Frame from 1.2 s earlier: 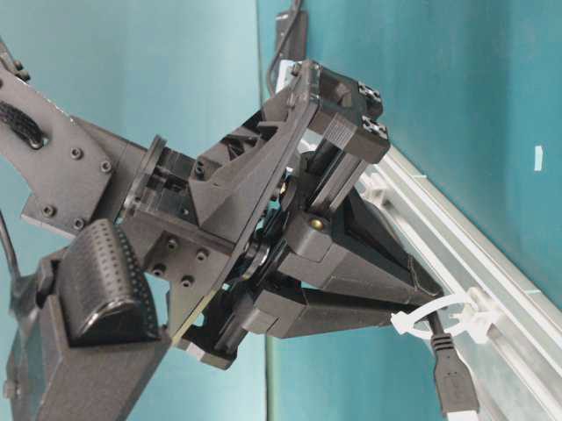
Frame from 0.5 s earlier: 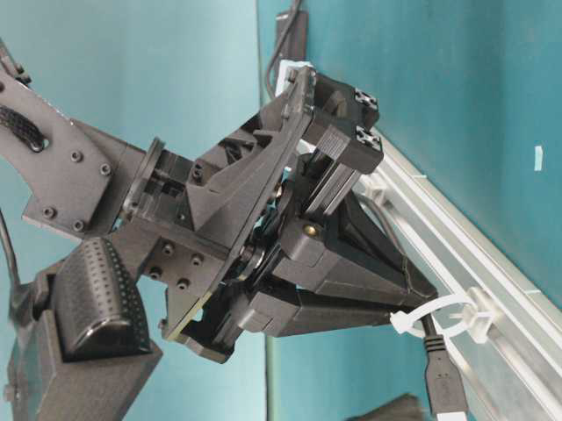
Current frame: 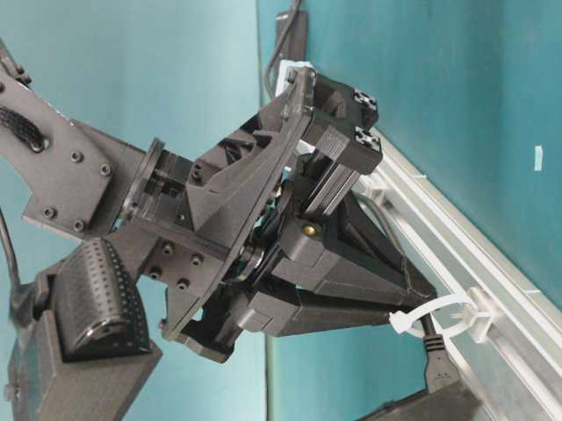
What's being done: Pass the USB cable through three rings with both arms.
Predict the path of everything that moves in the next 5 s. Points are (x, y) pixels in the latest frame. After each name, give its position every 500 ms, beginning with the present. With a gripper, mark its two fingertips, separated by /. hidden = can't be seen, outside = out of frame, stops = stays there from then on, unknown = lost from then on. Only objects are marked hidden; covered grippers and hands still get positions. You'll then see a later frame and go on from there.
black USB cable: (362, 200) (362, 200) (362, 200) (362, 200) (364, 200) (364, 205) (360, 212) (358, 212) stops
left gripper: (436, 296)/(422, 313) (436, 296)/(422, 313) (443, 286)/(413, 317) (451, 276)/(403, 321) (424, 262)/(367, 307) (352, 245)/(302, 271) (291, 248)/(249, 263) (245, 271)/(207, 277) (237, 277)/(199, 281) (234, 281)/(195, 284) (232, 285)/(193, 287)
right gripper: (496, 419)/(472, 392) (486, 396)/(472, 382) (485, 391)/(471, 378) (484, 386)/(470, 373) (495, 395)/(480, 382) (513, 414)/(497, 402) outside outside outside outside outside

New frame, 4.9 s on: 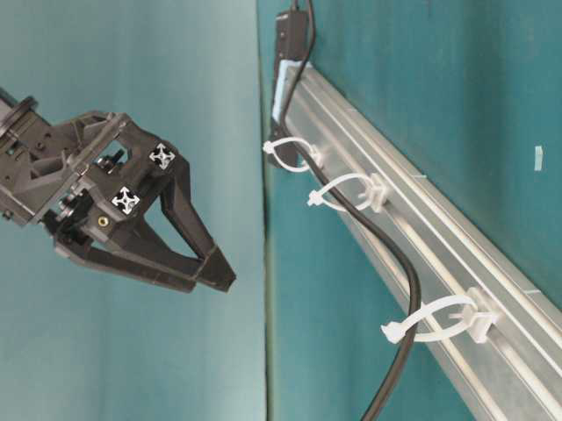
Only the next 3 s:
left gripper: (232, 284)/(193, 287) (233, 286)/(194, 287) (242, 277)/(205, 277) (207, 262)/(178, 259) (148, 236)/(132, 226) outside outside

